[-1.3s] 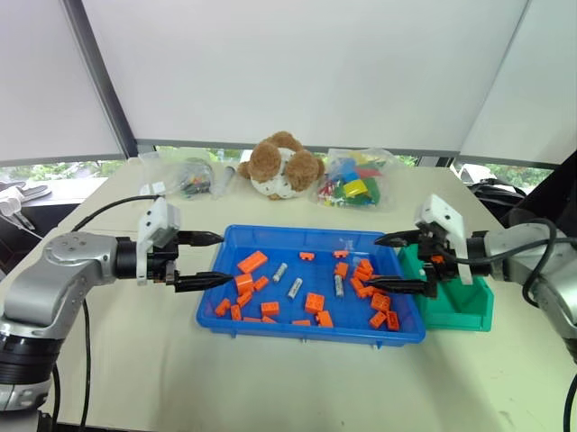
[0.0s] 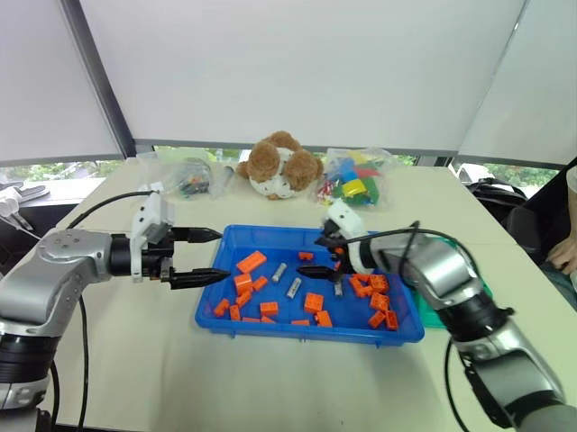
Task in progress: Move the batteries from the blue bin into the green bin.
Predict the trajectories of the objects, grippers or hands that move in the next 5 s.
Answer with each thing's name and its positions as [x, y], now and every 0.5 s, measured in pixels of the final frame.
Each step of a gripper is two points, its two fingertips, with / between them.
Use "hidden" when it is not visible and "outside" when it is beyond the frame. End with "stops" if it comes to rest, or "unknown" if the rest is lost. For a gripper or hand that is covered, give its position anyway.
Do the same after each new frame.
gray battery: [279, 272] [280, 271] [282, 269] [307, 242] [435, 251] [426, 273] hidden hidden [426, 273] [429, 274] hidden
gray battery: [293, 288] [293, 288] [293, 288] [293, 288] [293, 288] [293, 288] [293, 288] [292, 288] [303, 274] [356, 246] [385, 266]
left gripper: [223, 235]/[232, 274] [223, 238]/[232, 277] [223, 242]/[232, 281] [226, 244]/[236, 284] [240, 247]/[249, 287] [240, 251]/[247, 291] [232, 257]/[235, 299] [226, 262]/[227, 304] [231, 248]/[235, 289] [245, 223]/[251, 262] [245, 224]/[251, 264]
right gripper: [314, 241]/[296, 269] [298, 248]/[282, 272] [292, 255]/[278, 274] [311, 236]/[298, 250] [441, 246]/[418, 256] [432, 221]/[401, 241] [350, 252]/[330, 282] [299, 273]/[285, 304] [308, 264]/[294, 285] [355, 235]/[339, 254] [352, 247]/[341, 273]

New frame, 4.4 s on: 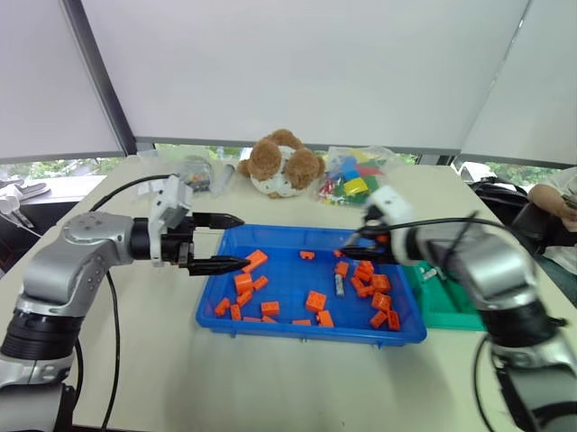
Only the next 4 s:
gray battery: [351, 242] [379, 262] [407, 281] [430, 297] stops
gray battery: [338, 285] [338, 285] [338, 285] [338, 285] [335, 285] [335, 285] [377, 272] [420, 259] [438, 261]
right gripper: [356, 232]/[339, 250] [353, 244]/[340, 269] [349, 257]/[342, 288] [344, 268]/[342, 304] [337, 273]/[336, 306] [333, 271]/[330, 304] [378, 260]/[369, 287] [423, 248]/[407, 270] [444, 252]/[425, 271]

